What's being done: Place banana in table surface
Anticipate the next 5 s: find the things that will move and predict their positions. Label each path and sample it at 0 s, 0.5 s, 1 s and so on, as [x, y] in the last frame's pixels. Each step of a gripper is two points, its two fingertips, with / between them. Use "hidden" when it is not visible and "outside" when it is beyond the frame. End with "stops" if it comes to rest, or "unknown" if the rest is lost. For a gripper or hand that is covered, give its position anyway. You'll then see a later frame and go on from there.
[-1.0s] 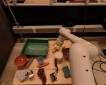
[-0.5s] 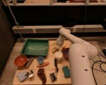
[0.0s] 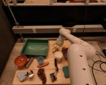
yellow banana: [56, 49] [56, 49] [56, 49] [57, 48] [57, 47] [57, 41] [60, 37] [69, 38] [77, 41] [77, 41] [80, 48]
robot's right gripper: [58, 53]/[52, 46] [58, 53]/[52, 47] [56, 51]/[54, 49] [55, 50]/[55, 50] [55, 48]/[55, 47] [55, 42]/[55, 42] [59, 38]/[58, 38] [68, 39]/[68, 39] [75, 42]/[75, 41] [75, 42]/[75, 42] [75, 44]/[75, 43]

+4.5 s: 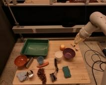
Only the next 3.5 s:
yellow banana: [77, 41] [80, 48] [83, 55] [83, 60] [83, 66] [82, 70] [81, 71] [80, 72]
robot's right gripper: [75, 42]/[75, 42] [75, 44]/[75, 43] [79, 53]/[79, 52] [86, 67]/[86, 66] [83, 71]/[83, 70] [80, 71]/[79, 69] [79, 75]/[76, 66] [79, 75]/[76, 66]

